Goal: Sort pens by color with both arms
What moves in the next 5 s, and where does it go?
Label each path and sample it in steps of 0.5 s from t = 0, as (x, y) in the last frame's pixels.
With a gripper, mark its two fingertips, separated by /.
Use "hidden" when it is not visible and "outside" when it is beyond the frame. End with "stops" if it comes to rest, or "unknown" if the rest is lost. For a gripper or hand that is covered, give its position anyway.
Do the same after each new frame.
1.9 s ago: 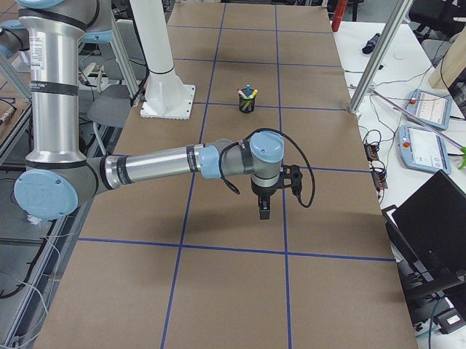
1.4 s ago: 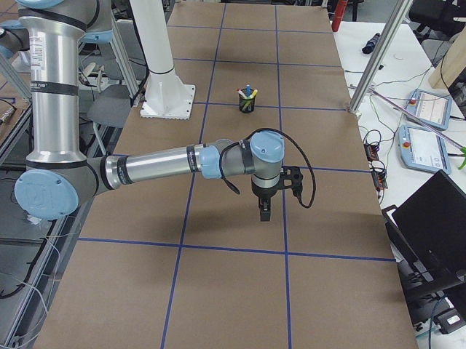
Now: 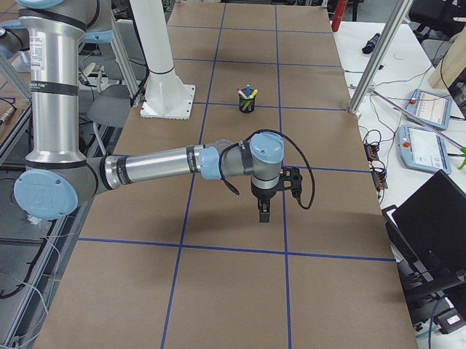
robot's right gripper: (262, 195)/(263, 219) (263, 191)/(265, 215) (265, 166)/(268, 188) (268, 123)/(269, 144) (263, 89)/(260, 106) (257, 74)/(253, 88) (254, 67)/(250, 81) (252, 70)/(249, 81) (248, 77)/(247, 84) (247, 83)/(246, 86) (247, 82)/(247, 84)

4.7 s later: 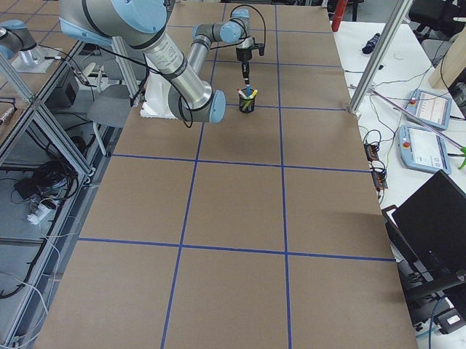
blue pen: (248, 97) (248, 97) (248, 97) (248, 97) (249, 93) (253, 80) (271, 84) (292, 94) (307, 103) (303, 110) (299, 117)
robot's right gripper: (247, 83)/(247, 84) (248, 81)/(247, 85) (248, 83)/(248, 88) (248, 88)/(248, 89) (248, 83)/(248, 84) (250, 69)/(250, 71) (266, 56)/(266, 57) (292, 76)/(292, 77) (303, 97)/(304, 99) (297, 107)/(297, 109) (291, 110)/(292, 112)

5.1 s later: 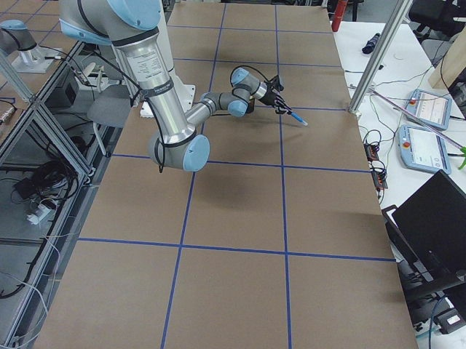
blue pen: (298, 118) (293, 122) (289, 127) stops
robot's left gripper: outside outside outside outside/(266, 2) (269, 15)/(269, 21) (262, 37)/(264, 44) (243, 61)/(246, 70) (245, 75)/(249, 84) (243, 82)/(249, 91) (241, 84)/(246, 93) (240, 85)/(245, 94)
robot's right gripper: (290, 111)/(291, 113) (288, 112)/(289, 115) (286, 111)/(287, 118) (281, 105)/(284, 118) (290, 116)/(292, 132) (296, 134)/(297, 152) (293, 143)/(295, 162) (294, 144)/(295, 163) stops

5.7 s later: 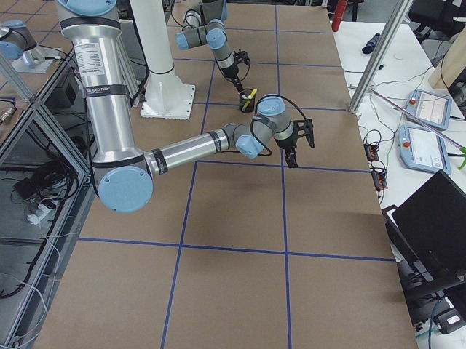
white marker with red cap: (245, 99) (245, 99) (243, 95) (240, 85) (247, 78) (269, 77) (286, 82) (299, 96) (303, 105) (299, 110) (296, 113)
robot's left gripper: (239, 88)/(242, 95) (238, 89)/(241, 95) (239, 91)/(240, 94) (236, 84)/(237, 85) (235, 70)/(236, 72) (257, 61)/(258, 62) (284, 78)/(285, 79) (297, 92)/(297, 93) (296, 99)/(297, 100) (294, 100)/(295, 102) (291, 97)/(295, 103)

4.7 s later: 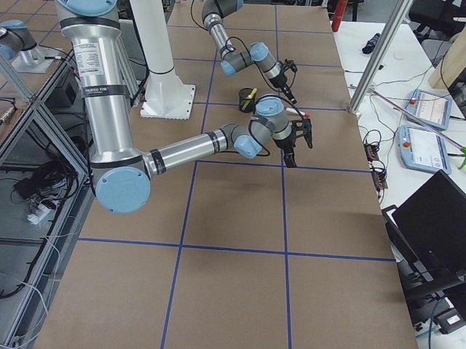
robot's left gripper: (293, 100)/(295, 102) (290, 95)/(295, 103) (287, 83)/(290, 90) (285, 58)/(287, 63) (289, 43)/(291, 48) (290, 36)/(291, 41) (288, 36)/(290, 41) stops
robot's right gripper: (293, 148)/(294, 166) (294, 146)/(295, 165) (294, 134)/(294, 152) (283, 104)/(279, 121) (272, 94)/(266, 110) (266, 88)/(260, 103) (261, 91)/(255, 104) (255, 91)/(249, 102) (253, 92)/(248, 101) stops

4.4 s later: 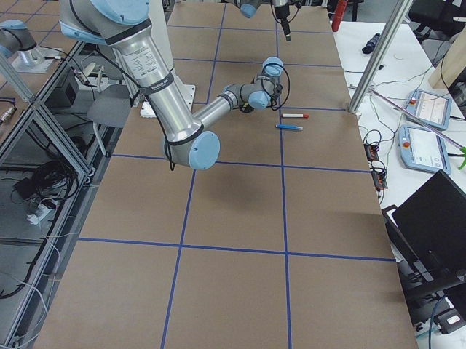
green highlighter: hidden hidden hidden hidden hidden hidden (285, 74) (290, 81) (294, 88) (296, 90) (299, 92)
robot's right gripper: (252, 92)/(248, 101) (251, 92)/(247, 99) (250, 94)/(249, 97) (256, 85)/(254, 88) (267, 75)/(265, 78) (283, 65)/(282, 69) (282, 67)/(283, 71) (284, 73)/(284, 75) (287, 80)/(287, 82) (292, 82)/(292, 84) (292, 85)/(292, 87)

